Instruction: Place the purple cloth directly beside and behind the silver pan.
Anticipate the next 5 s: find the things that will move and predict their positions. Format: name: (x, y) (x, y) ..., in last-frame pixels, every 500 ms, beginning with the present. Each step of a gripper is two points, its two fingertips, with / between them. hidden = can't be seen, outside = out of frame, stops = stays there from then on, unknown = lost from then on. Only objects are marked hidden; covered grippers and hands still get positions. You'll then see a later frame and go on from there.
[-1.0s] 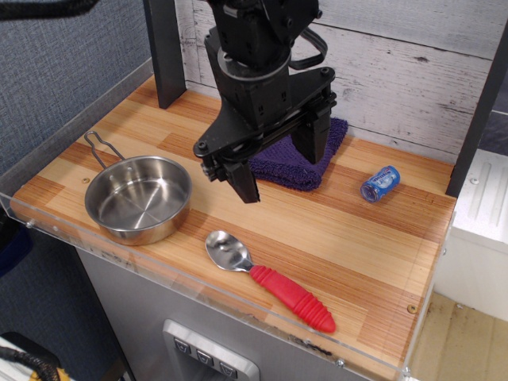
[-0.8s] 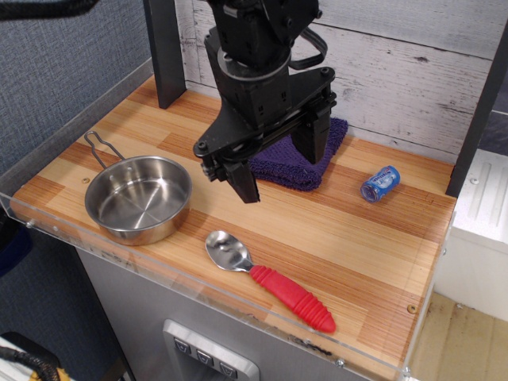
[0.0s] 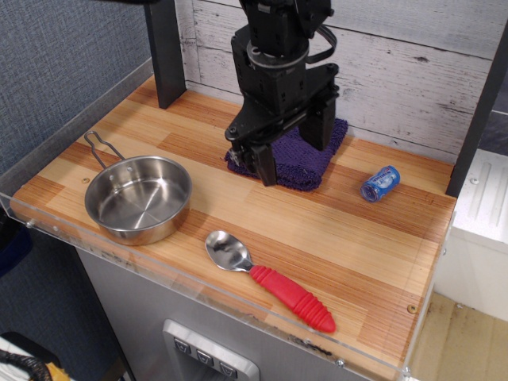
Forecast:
purple cloth: (288, 149) (288, 149) (288, 149) (288, 149) (286, 148) (261, 145) (216, 142) (190, 146) (184, 148) stops
black gripper: (269, 185)/(320, 149) (263, 166)/(305, 134) (272, 165)/(309, 134) (279, 167)/(312, 142) (276, 167)/(308, 142) (252, 165)/(282, 139) (206, 162)/(237, 135) (178, 167)/(211, 140) (173, 169)/(206, 141) (163, 148)/(197, 117) (154, 128)/(188, 92)

